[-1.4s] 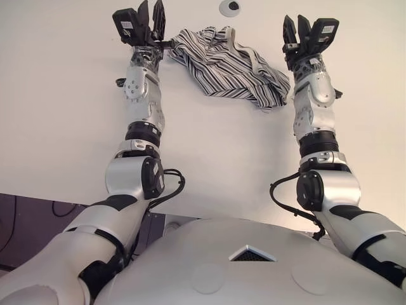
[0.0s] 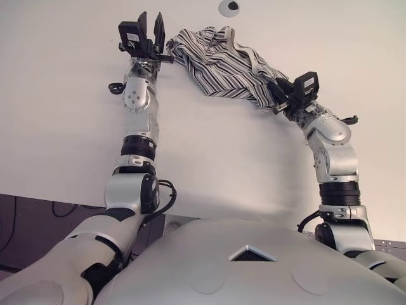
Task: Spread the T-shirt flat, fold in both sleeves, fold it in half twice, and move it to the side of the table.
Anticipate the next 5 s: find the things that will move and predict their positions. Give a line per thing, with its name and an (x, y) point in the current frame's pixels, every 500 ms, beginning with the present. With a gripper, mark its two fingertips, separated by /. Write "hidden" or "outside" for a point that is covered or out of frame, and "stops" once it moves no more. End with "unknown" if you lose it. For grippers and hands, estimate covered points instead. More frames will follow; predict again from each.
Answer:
black and white striped T-shirt: (230, 68) (229, 78) (228, 88) (228, 94) (235, 89) (241, 83) (243, 73) (239, 58) (234, 42) (225, 84) (221, 116)
left gripper: (159, 11)/(145, 11) (186, 37)/(177, 43) (212, 63)/(208, 74) (233, 79)/(233, 95) (233, 61)/(233, 72) (233, 42)/(233, 49) (233, 30)/(233, 36) outside outside (176, 135)/(176, 141) (167, 190)/(163, 200)
right gripper: (268, 83)/(277, 78) (270, 99)/(278, 93) (272, 116)/(278, 109) (275, 123)/(280, 115) (278, 95)/(283, 88) (282, 68)/(286, 61) (284, 48)/(288, 43) (287, 42)/(291, 37) (289, 36)/(293, 31) (270, 133)/(274, 128) (275, 185)/(273, 175)

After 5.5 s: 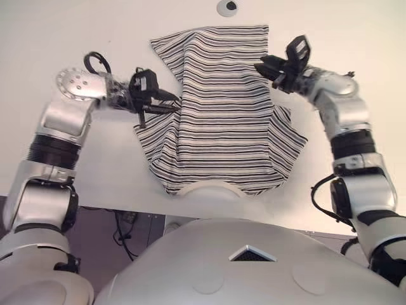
black and white striped T-shirt: (221, 116) (233, 100) (233, 100) (233, 100) (229, 100) (227, 100) (229, 98) (228, 98) (227, 97) stops
left gripper: (178, 98)/(180, 109) (167, 89)/(169, 100) (136, 112)/(143, 121) (142, 116)/(147, 121) (141, 109)/(147, 115) (161, 106)/(167, 113) (192, 102)/(197, 110) (191, 89)/(198, 98) (191, 76)/(199, 86) (183, 79)/(191, 92) (172, 92)/(178, 110)
right gripper: (254, 65)/(260, 58) (282, 60)/(290, 53) (310, 50)/(320, 44) (299, 55)/(310, 51) (301, 53)/(311, 48) (304, 49)/(315, 44) (307, 56)/(316, 51) (303, 79)/(310, 75) (298, 103)/(303, 99) (286, 115)/(290, 111) (268, 119)/(272, 114)

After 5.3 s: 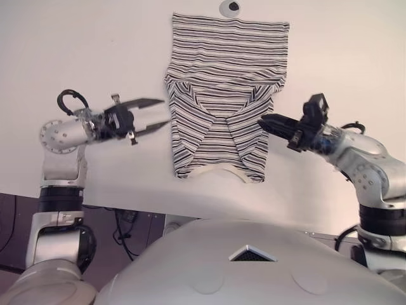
black and white striped T-shirt: (226, 94) (226, 94) (226, 93) (225, 91) (235, 109) (241, 101) (243, 86) (245, 83) (247, 83) (231, 90) (215, 97)
left gripper: (165, 100)/(169, 121) (179, 132)/(178, 152) (186, 159)/(183, 173) (183, 163)/(182, 169) (182, 176)/(181, 181) (191, 93)/(192, 98) (202, 22)/(205, 26) (210, 8)/(214, 10) (214, 68)/(214, 75) (176, 101)/(177, 115) (146, 102)/(148, 120)
right gripper: (257, 122)/(261, 116) (257, 158)/(258, 150) (249, 174)/(250, 168) (256, 161)/(257, 156) (278, 181)/(281, 174) (289, 120)/(294, 113) (292, 53)/(298, 47) (298, 27)/(306, 21) (281, 75)/(284, 66) (273, 126)/(275, 114) (269, 148)/(275, 133)

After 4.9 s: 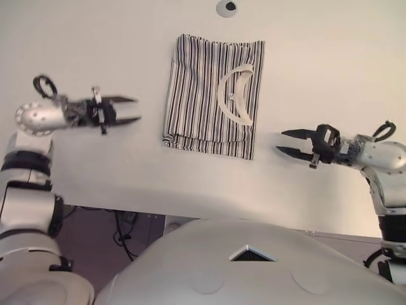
black and white striped T-shirt: (214, 97) (218, 95) (216, 93) (213, 90) (213, 90) (213, 90) (214, 90) (222, 102) (226, 112) (251, 87) (292, 51)
left gripper: (138, 100)/(141, 118) (175, 107)/(172, 128) (161, 90)/(163, 93) (152, 95)/(152, 108) (175, 121)/(171, 139) (165, 119)/(162, 134) (165, 123)/(163, 130) (171, 109)/(174, 115) (164, 75)/(171, 80) (159, 32)/(160, 35) (173, 16)/(165, 17)
right gripper: (275, 147)/(281, 133) (246, 154)/(249, 135) (240, 147)/(237, 130) (236, 141)/(232, 131) (237, 141)/(233, 133) (237, 142)/(233, 134) (238, 142)/(235, 134) (255, 116)/(258, 107) (263, 78)/(269, 70) (279, 56)/(286, 50) (319, 46)/(327, 42)

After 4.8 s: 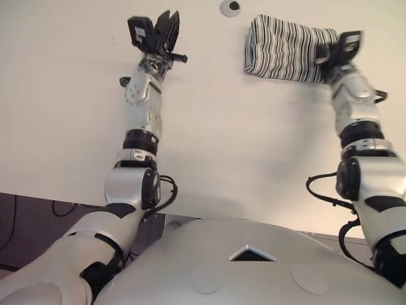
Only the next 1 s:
left gripper: (178, 10)/(169, 10) (166, 24)/(158, 26) (157, 12)/(147, 13)

